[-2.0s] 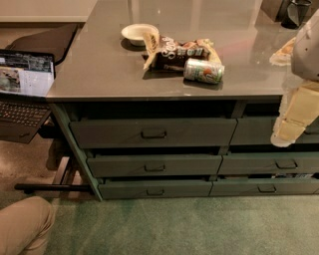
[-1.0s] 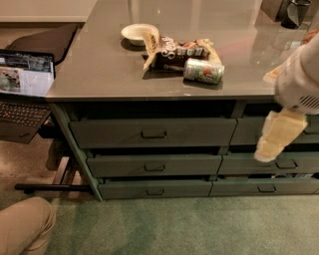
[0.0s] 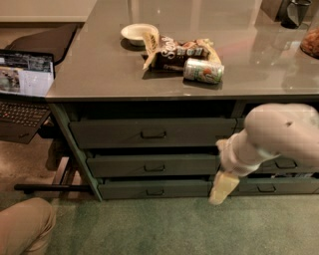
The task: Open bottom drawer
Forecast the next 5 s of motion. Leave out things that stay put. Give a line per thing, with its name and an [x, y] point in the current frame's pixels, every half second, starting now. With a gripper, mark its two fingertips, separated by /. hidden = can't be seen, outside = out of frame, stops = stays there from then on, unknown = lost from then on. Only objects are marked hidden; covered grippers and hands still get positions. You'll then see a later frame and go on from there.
robot gripper with yellow fingers: [214, 202]/[217, 143] [199, 223]/[204, 167] [183, 245]/[191, 190] [182, 241]/[191, 188] [179, 231]/[190, 181] [175, 219]/[188, 173] [171, 207]/[183, 167] [172, 207]/[185, 173] [176, 208]/[189, 176] [175, 210]/[188, 177] [175, 213]/[186, 180]

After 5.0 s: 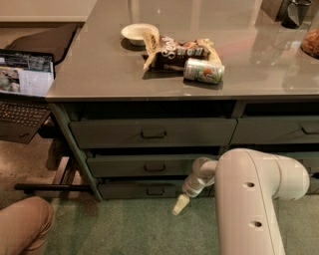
robot gripper with yellow fingers: [175, 213]/[186, 180] [175, 214]/[183, 180] [174, 216]/[180, 180] [173, 216]/[178, 179] [172, 215]/[175, 178] [170, 213]/[173, 178] [168, 211]/[172, 177] [168, 208]/[172, 177] [168, 203]/[171, 180] [169, 197]/[170, 183] [168, 200]/[169, 190]

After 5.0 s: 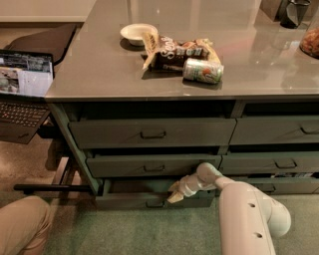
dark green drawer with black handle: [155, 194] [154, 195] [155, 195] [155, 196] [155, 197] [155, 198] [156, 201] stops
robot gripper with yellow fingers: [168, 200]/[169, 190] [169, 203]/[169, 191] [170, 204]/[170, 192] [173, 211]/[174, 192] [176, 218]/[177, 191] [178, 221]/[179, 195] [178, 219]/[178, 205] [178, 220]/[178, 206] [178, 220]/[178, 206] [179, 223]/[179, 205] [181, 234]/[182, 202]

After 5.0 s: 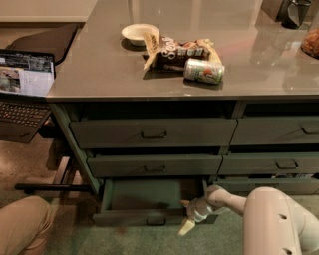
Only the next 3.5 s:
dark green drawer with black handle: [156, 202] [156, 205] [156, 209] [156, 212] [156, 215] [156, 217] stops
robot gripper with yellow fingers: [181, 234]/[182, 202] [182, 243]/[184, 205] [184, 245]/[185, 214] [185, 245]/[186, 225] [185, 247]/[187, 231] [186, 251]/[187, 234] [186, 253]/[187, 237] [189, 253]/[192, 228]

